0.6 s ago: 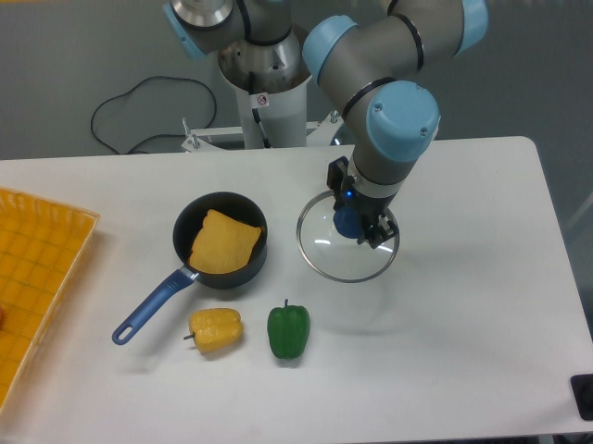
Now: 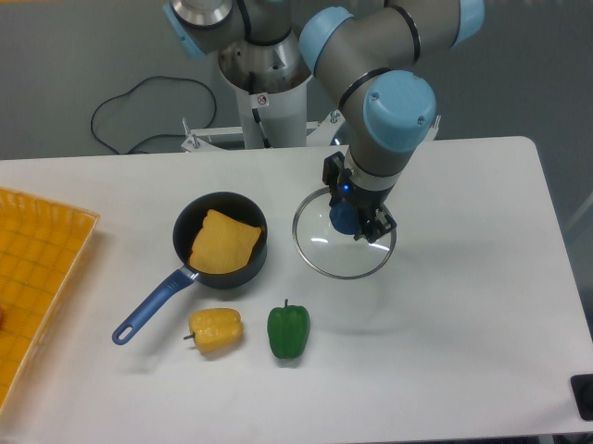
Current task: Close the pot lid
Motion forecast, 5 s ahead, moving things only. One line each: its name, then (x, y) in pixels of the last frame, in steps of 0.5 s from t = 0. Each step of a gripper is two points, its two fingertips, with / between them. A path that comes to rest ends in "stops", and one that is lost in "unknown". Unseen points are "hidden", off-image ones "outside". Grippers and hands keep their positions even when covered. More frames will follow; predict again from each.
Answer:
glass pot lid with blue knob: (344, 232) (308, 230) (272, 227) (234, 230) (211, 232) (209, 230) (211, 229) (213, 229) stops
gripper: (358, 233)/(340, 210) (349, 229)/(331, 206) (291, 223)/(273, 201) (235, 234)/(217, 215) (212, 233)/(196, 214) (215, 229)/(199, 210) (216, 229)/(202, 210) (217, 229)/(204, 210) stops

